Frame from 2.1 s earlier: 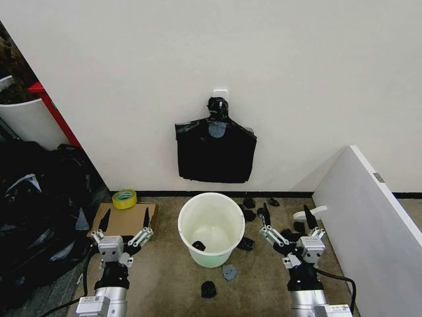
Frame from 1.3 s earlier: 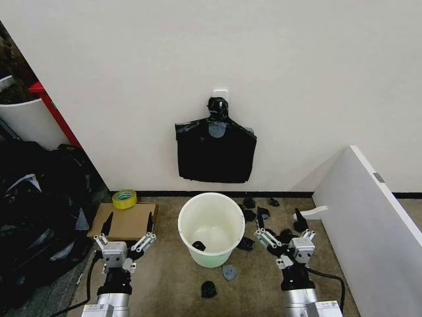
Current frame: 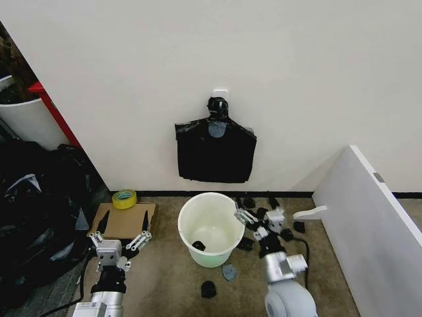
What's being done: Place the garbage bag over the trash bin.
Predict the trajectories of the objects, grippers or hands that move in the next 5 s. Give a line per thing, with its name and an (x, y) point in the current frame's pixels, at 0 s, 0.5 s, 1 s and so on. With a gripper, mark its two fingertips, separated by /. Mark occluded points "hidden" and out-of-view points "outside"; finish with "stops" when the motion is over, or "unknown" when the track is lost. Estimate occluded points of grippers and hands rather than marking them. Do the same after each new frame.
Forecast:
black garbage bag: (216, 147) (216, 147) (216, 147) (216, 147) (216, 147) (217, 147) (216, 147) (218, 150) (219, 157) (221, 165) (222, 171)
robot's left gripper: (110, 213)/(145, 213) (109, 215)/(145, 215) (107, 217)/(143, 216) (105, 218)/(141, 216) (103, 219)/(139, 217) (104, 217)/(139, 214) (107, 214)/(142, 211) (108, 212)/(143, 210) stops
robot's right gripper: (268, 193)/(241, 195) (238, 169)/(214, 172) (232, 146)/(211, 145) (224, 131)/(207, 129) (217, 128)/(213, 128) (220, 132)/(220, 132) (219, 163)/(219, 163) (219, 189)/(219, 189) (219, 212)/(219, 212) (216, 232)/(216, 233) (213, 240)/(213, 240)

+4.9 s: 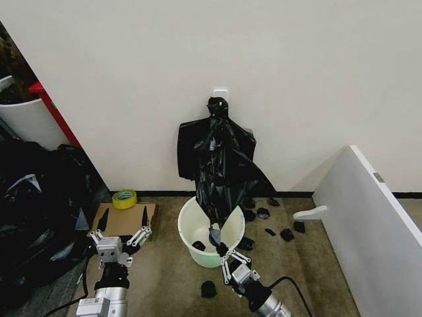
black garbage bag: (223, 170) (221, 173) (219, 170) (216, 160) (216, 158) (216, 158) (216, 157) (217, 156) stops
robot's left gripper: (110, 211)/(144, 209) (110, 211)/(145, 209) (111, 211)/(146, 209) (111, 209)/(145, 207) (108, 209)/(143, 207) (109, 208)/(143, 207) (109, 205)/(143, 203) (110, 200)/(144, 198) (130, 175)/(162, 180) (172, 155)/(196, 169) (193, 153)/(211, 174)
robot's right gripper: (213, 240)/(213, 240) (209, 246)/(209, 246) (211, 243)/(211, 243) (239, 215)/(222, 224) (231, 179)/(208, 197) (223, 175)/(212, 186) (226, 176)/(224, 179) (229, 175)/(228, 175) (224, 165)/(224, 165) (219, 167)/(219, 167) (226, 162)/(226, 162)

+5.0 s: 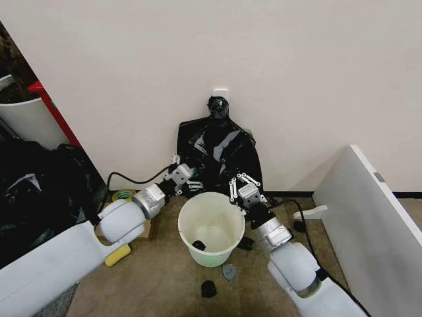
black garbage bag: (220, 155) (222, 157) (222, 157) (220, 156) (220, 158) (221, 169) (221, 183) (213, 193) (213, 202) (216, 210) (216, 216)
robot's left gripper: (193, 153)/(211, 174) (206, 161)/(214, 173) (200, 167)/(200, 167) (197, 145)/(197, 145) (183, 144)/(183, 144) (196, 163)/(196, 163) (199, 174)/(199, 174) (189, 164)/(189, 164) (191, 173)/(191, 173) (195, 188)/(195, 188) (198, 193)/(198, 193)
robot's right gripper: (226, 162)/(226, 162) (230, 160)/(230, 160) (233, 157)/(233, 157) (245, 155)/(245, 155) (259, 156)/(258, 156) (260, 167)/(260, 167) (262, 178)/(262, 178) (245, 178)/(245, 178) (248, 185)/(248, 185) (254, 202)/(254, 202) (255, 219)/(255, 219)

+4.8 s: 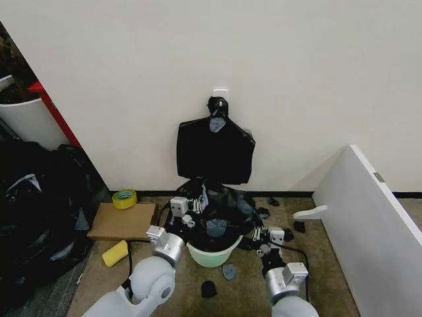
black garbage bag: (217, 215) (215, 219) (213, 224) (211, 229) (212, 234) (211, 236) (208, 234) (205, 232) (207, 235) stops
robot's left gripper: (201, 189)/(201, 189) (191, 207)/(191, 207) (180, 222)/(180, 222) (178, 239)/(178, 239) (175, 244)/(175, 244) (173, 243)/(173, 243) (168, 238)/(168, 238) (163, 232)/(163, 232) (154, 229)/(167, 233) (156, 241)/(181, 253) (142, 228)/(170, 233)
robot's right gripper: (254, 216)/(254, 216) (254, 231)/(254, 231) (246, 239)/(246, 239) (244, 248)/(244, 248) (246, 250)/(245, 250) (246, 250)/(246, 250) (247, 248)/(247, 248) (244, 246)/(244, 246) (252, 253)/(239, 257) (268, 255)/(242, 267) (285, 211)/(259, 222)

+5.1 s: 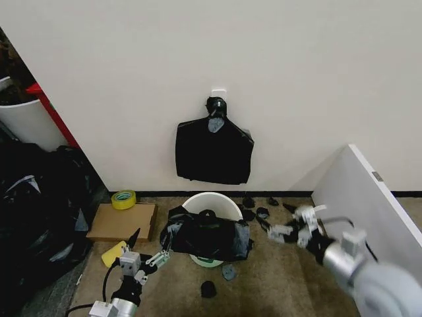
black garbage bag: (206, 235) (208, 235) (208, 235) (208, 235) (206, 235) (203, 234) (203, 229) (207, 230) (201, 220) (195, 224) (194, 226)
pale green trash bin: (210, 229) (210, 229) (210, 229) (210, 229) (209, 229) (208, 228) (213, 225) (219, 228) (217, 223) (210, 227) (210, 229)
robot's left gripper: (141, 230)/(169, 234) (133, 233)/(163, 235) (133, 238)/(164, 241) (136, 239)/(167, 242) (137, 241)/(167, 244) (136, 238)/(167, 241) (138, 233)/(169, 236) (140, 228)/(170, 231) (136, 230)/(166, 232) stops
robot's right gripper: (282, 207)/(259, 219) (248, 183)/(233, 196) (232, 190)/(220, 203) (219, 193)/(212, 204) (217, 197)/(215, 200) (217, 198)/(217, 199) (233, 195)/(232, 195) (244, 206)/(244, 206) (245, 209)/(244, 208) (237, 215)/(236, 215) (240, 221)/(235, 220)

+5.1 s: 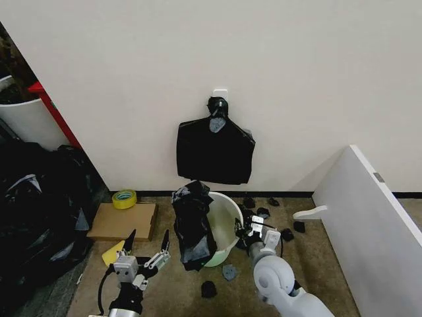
robot's left gripper: (136, 232)/(166, 232) (135, 233)/(165, 233) (135, 234)/(164, 233) (138, 233)/(167, 233) (141, 231)/(168, 231) (153, 213)/(177, 212) (172, 220)/(194, 218) (173, 221)/(194, 218) (171, 223)/(191, 219) (178, 226)/(191, 223) (182, 227)/(183, 227)
robot's right gripper: (243, 221)/(235, 219) (253, 201)/(232, 202) (210, 206)/(187, 214) (209, 206)/(197, 210) (207, 209)/(207, 209) (207, 209)/(207, 209) (210, 209)/(210, 209) (211, 211)/(211, 211) stops

